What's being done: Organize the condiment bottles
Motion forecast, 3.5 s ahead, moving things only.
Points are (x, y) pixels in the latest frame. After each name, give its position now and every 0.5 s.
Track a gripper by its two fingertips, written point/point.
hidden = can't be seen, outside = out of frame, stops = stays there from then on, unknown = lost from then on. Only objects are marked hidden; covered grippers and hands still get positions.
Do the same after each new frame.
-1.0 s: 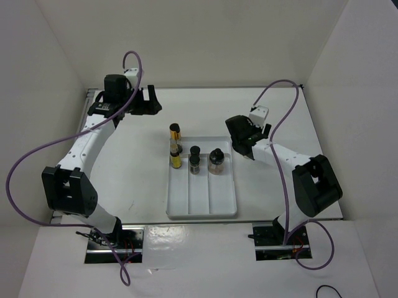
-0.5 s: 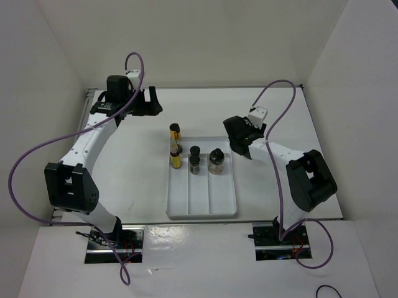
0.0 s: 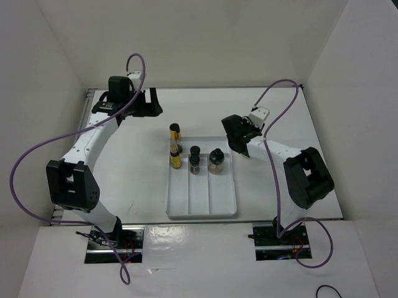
white shaker jar with black lid: (247, 149) hidden (237, 164) (225, 177) hidden hidden (219, 181) (219, 181)
robot's right gripper: (255, 131)/(260, 133) (255, 133)/(260, 136) (246, 143)/(252, 145) (227, 156)/(233, 157) (219, 165)/(224, 165) (210, 166)/(232, 168) (220, 136)/(243, 140) (255, 108)/(276, 116)

